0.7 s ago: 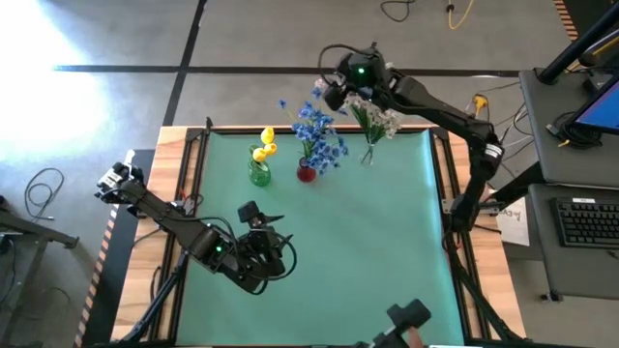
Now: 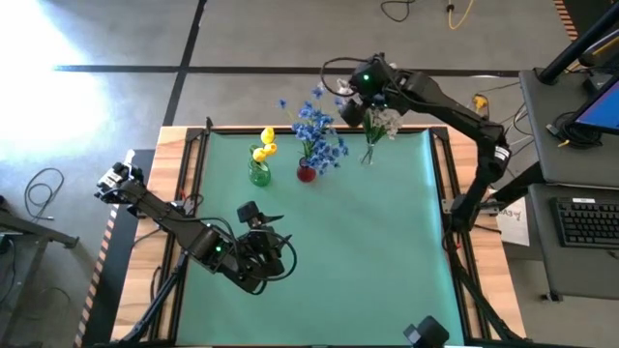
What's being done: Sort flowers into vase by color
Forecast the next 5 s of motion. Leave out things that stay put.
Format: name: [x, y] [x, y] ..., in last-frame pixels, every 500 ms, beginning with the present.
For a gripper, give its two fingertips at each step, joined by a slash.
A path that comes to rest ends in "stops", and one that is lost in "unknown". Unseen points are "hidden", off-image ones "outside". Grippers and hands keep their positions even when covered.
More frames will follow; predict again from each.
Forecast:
robot's left gripper: [284, 217]/[291, 233] [284, 217]/[291, 233] [255, 258]/[257, 278] [251, 273]/[252, 281] [280, 266]/[280, 266] [261, 228]/[261, 228] [247, 216]/[247, 216] [236, 208]/[236, 208] [243, 212]/[243, 212] [240, 190]/[240, 190] [236, 184]/[236, 184]
robot's right gripper: [349, 104]/[362, 90] [355, 83]/[369, 70] [373, 172]/[376, 154] [399, 242]/[395, 226] [391, 244]/[387, 228] [382, 221]/[379, 206] [391, 202]/[390, 188] [409, 196]/[408, 182] [398, 202]/[396, 189] [396, 198]/[395, 185] [395, 198]/[395, 185]

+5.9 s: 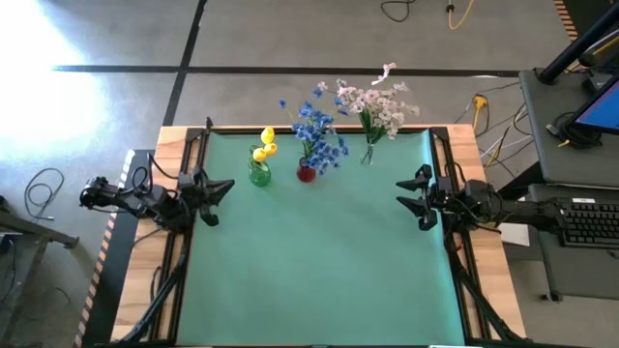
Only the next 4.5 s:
robot's left gripper: [234, 183]/[234, 183] [234, 183]/[234, 183] [234, 183]/[234, 183] [240, 189]/[240, 189] [243, 192]/[243, 192] [245, 194]/[245, 194] stops

